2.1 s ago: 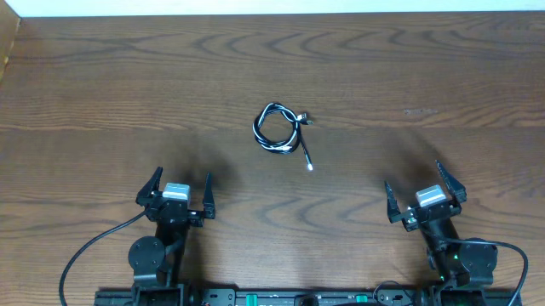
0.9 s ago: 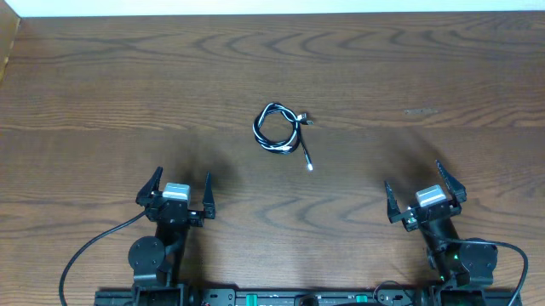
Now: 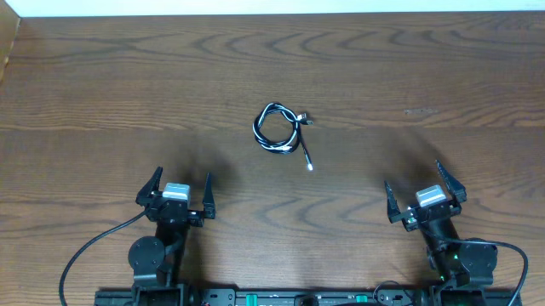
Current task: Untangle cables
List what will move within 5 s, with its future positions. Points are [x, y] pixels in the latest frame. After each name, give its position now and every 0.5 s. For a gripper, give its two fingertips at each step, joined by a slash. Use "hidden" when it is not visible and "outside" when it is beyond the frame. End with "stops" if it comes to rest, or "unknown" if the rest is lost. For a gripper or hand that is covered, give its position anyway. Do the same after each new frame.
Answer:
black cable: [279, 131] [279, 131] [279, 131] [279, 131] [279, 131] [279, 131] [279, 131] [281, 125] [292, 114] [312, 123] [316, 123]
white cable: [279, 129] [279, 129] [279, 129] [279, 129] [279, 129] [279, 129] [279, 129] [281, 124] [291, 112] [310, 122] [313, 123]
robot's left gripper: [164, 169]/[209, 175] [168, 168]/[212, 176] [179, 161]/[222, 173] [172, 118]/[216, 125] [203, 95]/[240, 100] [238, 99]/[267, 103] [249, 105]/[264, 108] [259, 119]/[266, 121] [267, 92]/[268, 92] [287, 115]/[288, 115] [288, 116]/[289, 116]
robot's right gripper: [387, 181]/[434, 163] [387, 181]/[433, 163] [383, 190]/[428, 170] [375, 161]/[414, 131] [361, 113]/[389, 101] [347, 121]/[373, 112] [345, 123]/[372, 113] [352, 117]/[381, 113] [353, 111]/[374, 111] [352, 106]/[370, 102] [329, 105]/[341, 103]

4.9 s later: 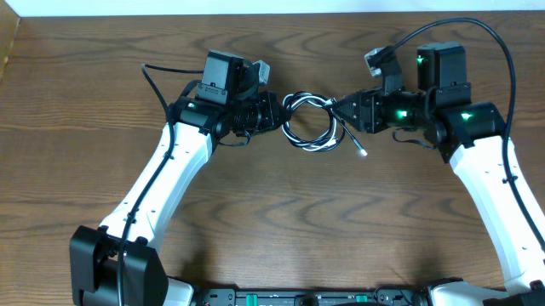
black cable: [314, 123] [320, 124] [317, 130] [313, 136] [309, 143] [302, 151] [301, 152] [313, 152] [316, 136] [302, 96] [305, 99]
white cable: [312, 122] [318, 125] [315, 131] [311, 137] [307, 144] [302, 156] [301, 158] [312, 157] [314, 139] [300, 101] [302, 103]
robot's left gripper: [287, 116]/[288, 115] [294, 119]/[295, 118] [306, 120]/[307, 120] [314, 115]/[315, 115] [329, 134]/[330, 133] [277, 139]/[296, 139] [265, 154]/[284, 149] [287, 165]/[288, 165] [294, 130]/[295, 129] [279, 109]/[280, 108] [281, 109]/[282, 108]
robot's right gripper: [333, 106]/[345, 103] [329, 107]/[329, 107] [314, 125]/[314, 125] [349, 103]/[366, 108] [373, 114]/[389, 119] [373, 116]/[390, 120] [373, 117]/[392, 121] [374, 117]/[394, 121] [355, 123]/[372, 122] [327, 132]/[342, 127] [334, 124]/[334, 124]

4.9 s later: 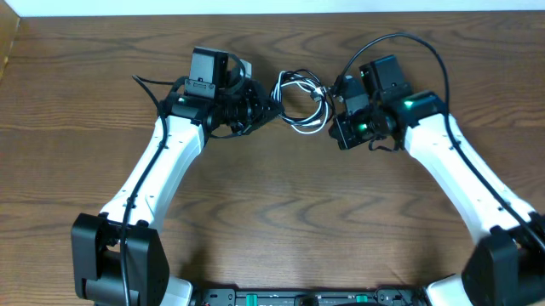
black cable: [304, 98] [308, 105] [315, 106] [319, 106] [320, 104] [319, 107] [332, 117] [349, 130] [357, 143] [347, 145] [346, 134]
white cable: [301, 103] [305, 104] [311, 106] [318, 107] [324, 108] [324, 110] [336, 119] [352, 130] [360, 143] [352, 146] [352, 133]
robot's left gripper: [281, 109]/[282, 108] [282, 113]/[283, 112] [297, 123]/[298, 122] [312, 98]/[313, 98] [316, 97]/[317, 96] [316, 101]/[317, 100] [314, 95]/[315, 94] [300, 108]/[306, 105] [291, 107]/[308, 107] [336, 105]/[349, 104] [332, 90]/[341, 81]
robot's right gripper: [332, 131]/[332, 131] [337, 111]/[337, 111] [313, 100]/[313, 100] [298, 113]/[303, 113] [332, 85]/[348, 89] [346, 103]/[368, 103] [320, 109]/[334, 108] [361, 126]/[362, 126] [381, 140]/[381, 140] [370, 143]/[370, 143] [353, 124]/[353, 124]

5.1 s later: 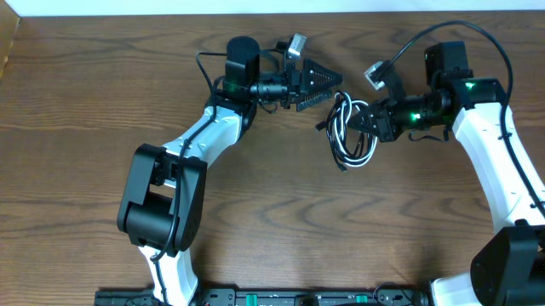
black cable: [347, 132] [344, 132] [343, 135] [342, 135] [340, 132] [342, 134] [326, 133] [321, 114] [321, 109] [322, 108] [320, 105]
white cable: [353, 130] [350, 131] [349, 134] [348, 133] [344, 131] [346, 134] [331, 131] [326, 113] [326, 109] [327, 108] [325, 104]
robot's left gripper: [332, 92]/[341, 79] [330, 105]/[336, 80] [343, 101]/[350, 72] [353, 100]/[358, 80] [345, 85]/[345, 84] [268, 109]/[269, 109] [290, 106]/[305, 97] [279, 89]/[282, 64] [308, 65]/[305, 31] [310, 64]/[304, 23] [306, 70]/[301, 29]
robot's right gripper: [350, 121]/[350, 121] [352, 119]/[352, 119] [350, 124]/[350, 124] [352, 123]/[352, 123] [348, 121]/[348, 121] [367, 113]/[367, 113] [343, 118]/[344, 118] [324, 92]/[325, 92] [323, 94]/[323, 94] [326, 94]/[326, 94] [324, 85]/[324, 85]

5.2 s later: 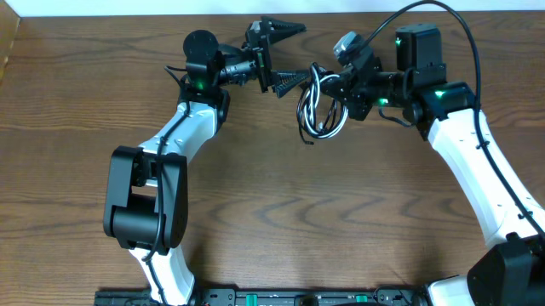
black cable: [319, 104] [314, 103] [312, 105] [302, 114] [309, 114] [335, 111] [368, 109] [338, 119] [299, 130] [304, 135] [306, 131]
white cable: [324, 103] [318, 103] [316, 104] [307, 110] [313, 113] [337, 113] [369, 111] [338, 119] [300, 129] [305, 138] [306, 133]
robot's left gripper: [308, 69]/[304, 28] [317, 73]/[314, 33] [318, 74]/[315, 33] [317, 60]/[316, 47] [293, 42]/[293, 41] [298, 71]/[298, 71] [287, 85]/[287, 85] [248, 79]/[248, 78] [290, 97]/[290, 97] [302, 76]/[302, 76] [304, 76]/[304, 75]
robot's right gripper: [323, 86]/[323, 86] [319, 86]/[319, 86] [310, 91]/[311, 91] [308, 101]/[308, 101] [319, 117]/[319, 117] [376, 127]/[376, 127] [424, 123]/[424, 124] [406, 101]/[408, 102] [360, 104]/[378, 104] [337, 104]/[349, 101] [318, 137]/[327, 132]

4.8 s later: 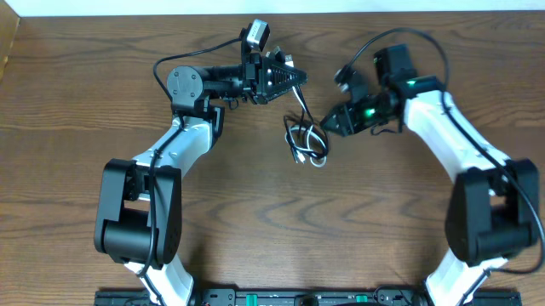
black cable: [305, 131] [308, 131] [312, 132] [337, 124] [312, 131] [308, 136] [305, 141] [301, 147] [296, 149] stops
white cable: [305, 132] [308, 134] [312, 136] [336, 127] [319, 134] [316, 138] [313, 142] [308, 148] stops
robot's left gripper: [304, 76]/[304, 76] [304, 76]/[304, 75] [304, 76]/[304, 76] [267, 90]/[267, 89] [240, 135]/[241, 134] [254, 146]/[255, 146] [251, 159]/[252, 158] [246, 171]/[247, 170] [232, 160]/[248, 155] [268, 127]/[293, 129] [292, 135]/[312, 137]
robot's right gripper: [322, 124]/[332, 120] [307, 145]/[315, 138] [324, 149]/[324, 149] [377, 138]/[377, 138] [430, 132]/[430, 132] [359, 108]/[372, 108] [300, 120]/[311, 119] [324, 135]/[331, 135] [345, 118]/[357, 119] [364, 113]/[377, 115] [367, 114]/[381, 117]

